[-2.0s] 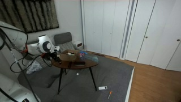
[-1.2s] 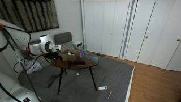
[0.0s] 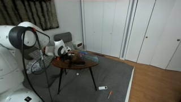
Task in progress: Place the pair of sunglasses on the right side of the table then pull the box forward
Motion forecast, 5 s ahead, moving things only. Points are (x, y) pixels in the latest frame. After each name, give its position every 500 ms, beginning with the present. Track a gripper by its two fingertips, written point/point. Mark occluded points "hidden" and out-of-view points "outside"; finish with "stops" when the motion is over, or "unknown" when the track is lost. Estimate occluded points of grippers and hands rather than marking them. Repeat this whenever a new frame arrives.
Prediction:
black sunglasses: (70, 65) (70, 65) (70, 65) (70, 64) (74, 60) (81, 57) (84, 57) (88, 59) (91, 61) (93, 63) (93, 64)
gripper: (70, 61)/(64, 61) (71, 62)/(67, 62) (71, 63)/(70, 63) (71, 63)/(70, 63) (74, 59)/(73, 59) (83, 57)/(83, 57) (84, 57)/(83, 57) (88, 59)/(88, 59) (91, 62)/(90, 62) (93, 63)/(92, 63) (93, 63)/(92, 63)

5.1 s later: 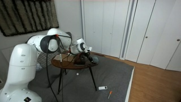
gripper: (93, 63)/(91, 62) (91, 57)/(87, 55) (83, 50)/(78, 49) (76, 49)/(70, 49) (75, 49)/(68, 49) (69, 49)/(62, 50) (62, 50)/(55, 52) (62, 51)/(57, 54) (65, 53)/(60, 56) (67, 54)/(62, 57) (67, 55)/(63, 57)

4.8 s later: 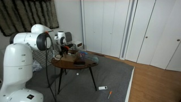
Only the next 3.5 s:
open cardboard box: (70, 56) (70, 56) (69, 57) (67, 58) (64, 59) (63, 60) stops
gripper: (67, 54)/(63, 57) (66, 56)/(64, 57) (64, 57)/(63, 57) (62, 57)/(61, 57) (59, 59)/(58, 59) (57, 59)/(56, 59) (58, 55)/(53, 56) (61, 48)/(54, 50)

